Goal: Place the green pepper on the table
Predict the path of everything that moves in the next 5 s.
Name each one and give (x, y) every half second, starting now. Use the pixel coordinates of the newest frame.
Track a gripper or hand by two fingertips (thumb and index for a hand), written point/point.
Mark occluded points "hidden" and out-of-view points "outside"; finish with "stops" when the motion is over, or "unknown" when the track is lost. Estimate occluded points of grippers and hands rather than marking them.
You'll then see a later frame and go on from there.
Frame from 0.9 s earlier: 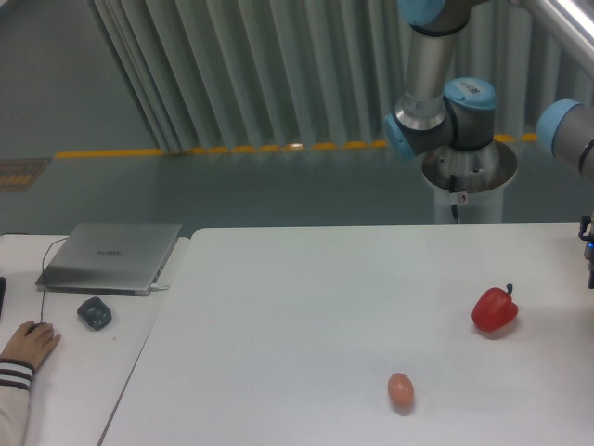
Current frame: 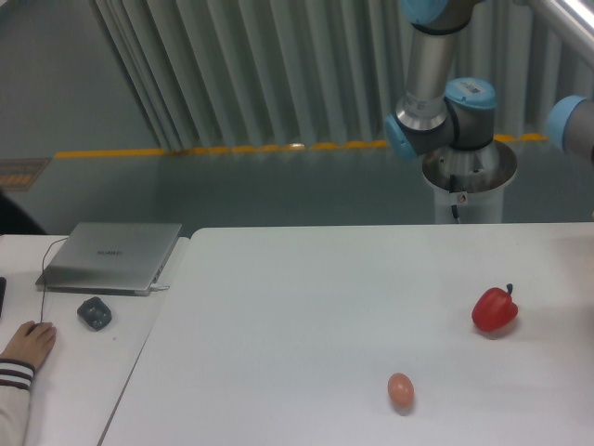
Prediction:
human hand: (18, 334)/(32, 321) (18, 334)/(32, 321) (5, 334)/(25, 315) (3, 319)/(19, 317) outside outside outside outside outside outside outside

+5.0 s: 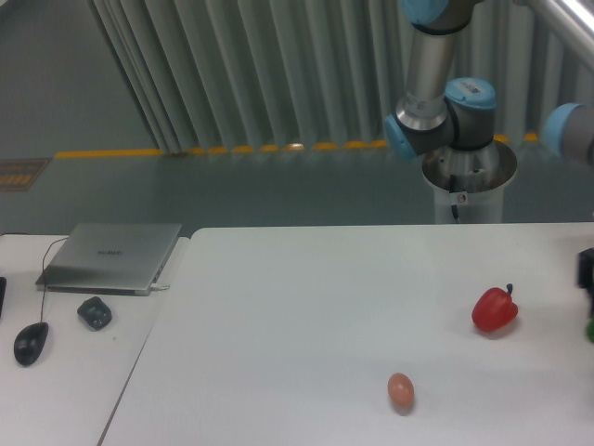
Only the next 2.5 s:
green pepper: (592, 331) (536, 346) (516, 355) (508, 362) stops
gripper: outside (542, 362)/(524, 349) (530, 367)/(503, 346) (545, 363)/(501, 330) outside/(565, 302) outside

